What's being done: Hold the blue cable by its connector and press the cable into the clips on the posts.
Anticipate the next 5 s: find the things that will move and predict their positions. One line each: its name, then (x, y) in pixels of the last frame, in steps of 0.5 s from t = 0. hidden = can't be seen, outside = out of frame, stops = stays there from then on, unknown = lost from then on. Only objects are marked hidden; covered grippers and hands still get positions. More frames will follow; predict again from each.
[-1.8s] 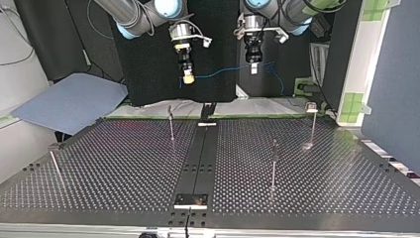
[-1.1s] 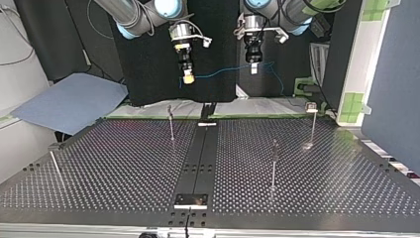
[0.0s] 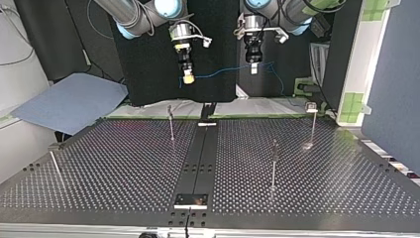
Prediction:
blue cable with connector: (255, 66) (255, 66) (255, 66) (255, 65) (255, 61) (255, 62) (256, 64) (257, 72) (262, 88) (269, 92) (275, 100)
robot's left gripper: (254, 73) (254, 73) (254, 73) (254, 73) (252, 64) (255, 61) (257, 64) (258, 79) (264, 97) (275, 97) (283, 107)
robot's right gripper: (189, 78) (189, 78) (189, 78) (189, 78) (190, 71) (189, 67) (185, 73) (188, 91) (193, 104) (204, 110) (210, 119)

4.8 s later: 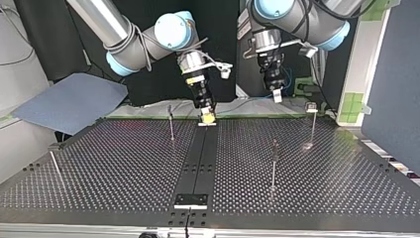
blue cable with connector: (273, 94) (278, 108) (282, 120) (285, 128) (285, 136) (282, 138) (284, 141) (281, 148) stops
robot's left gripper: (278, 100) (291, 118) (291, 127) (296, 136) (293, 143) (290, 145) (294, 148) (291, 157) (297, 164) (297, 164) (299, 160)
robot's right gripper: (209, 115) (214, 124) (220, 132) (221, 141) (222, 146) (218, 150) (223, 149) (220, 151) (220, 152) (214, 154) (213, 154)

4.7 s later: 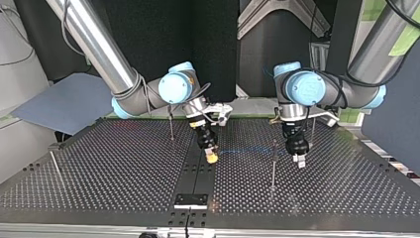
robot's left gripper: (300, 163) (295, 155) (292, 138) (286, 129) (285, 125) (283, 126) (282, 130) (278, 133) (262, 141) (259, 150) (256, 149)
robot's right gripper: (214, 154) (213, 154) (211, 154) (211, 154) (211, 154) (210, 154) (209, 154) (206, 156) stops

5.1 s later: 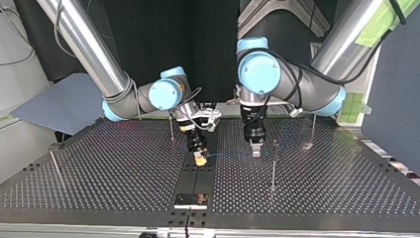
blue cable with connector: (275, 149) (275, 149) (275, 151) (274, 151) (273, 150) (272, 149) (269, 145) (265, 143) (263, 140) (261, 137) (259, 135)
robot's left gripper: (256, 150) (256, 157) (256, 169) (255, 171) (250, 170) (239, 161) (230, 150) (220, 138) (204, 124) (202, 118) (199, 115)
robot's right gripper: (203, 157) (203, 157) (203, 157) (203, 156) (201, 156) (197, 151) (180, 144) (172, 134) (167, 123) (162, 111) (157, 97)

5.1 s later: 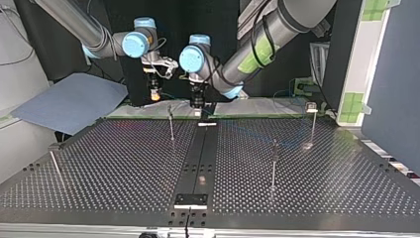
blue cable with connector: (259, 135) (258, 134) (258, 135) (257, 136) (257, 139) (255, 141) (254, 141) (253, 142) (253, 143) (252, 144) (251, 147)
robot's left gripper: (197, 115) (195, 108) (192, 105) (193, 103) (193, 101) (185, 103) (181, 110) (181, 111) (183, 115) (183, 121) (185, 121)
robot's right gripper: (157, 94) (152, 92) (150, 92) (150, 97) (145, 98) (142, 106) (138, 111) (135, 113) (135, 114) stops

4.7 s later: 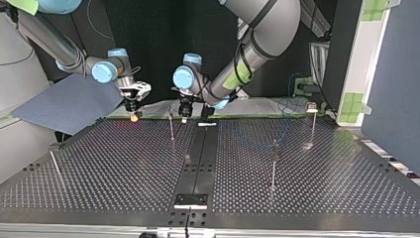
robot's left gripper: (184, 122) (184, 126) (185, 133) (186, 132) (190, 127) (180, 115) (176, 109) stops
robot's right gripper: (137, 115) (136, 117) (135, 121) (133, 125) stops

